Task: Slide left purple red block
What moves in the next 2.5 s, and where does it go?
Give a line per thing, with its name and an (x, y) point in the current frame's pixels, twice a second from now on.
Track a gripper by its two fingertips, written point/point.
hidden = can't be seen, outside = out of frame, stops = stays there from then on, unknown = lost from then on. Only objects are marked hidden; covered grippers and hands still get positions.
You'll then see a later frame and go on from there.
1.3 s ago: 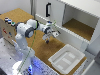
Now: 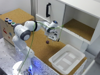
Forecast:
small purple-red block: (47, 42) (47, 42) (47, 42) (47, 42) (46, 42) (43, 40)
gripper: (53, 40)/(48, 38) (55, 43)/(50, 41) (53, 44)/(51, 43) (51, 42)/(51, 42) (48, 41)/(48, 41) (45, 40)/(45, 40)

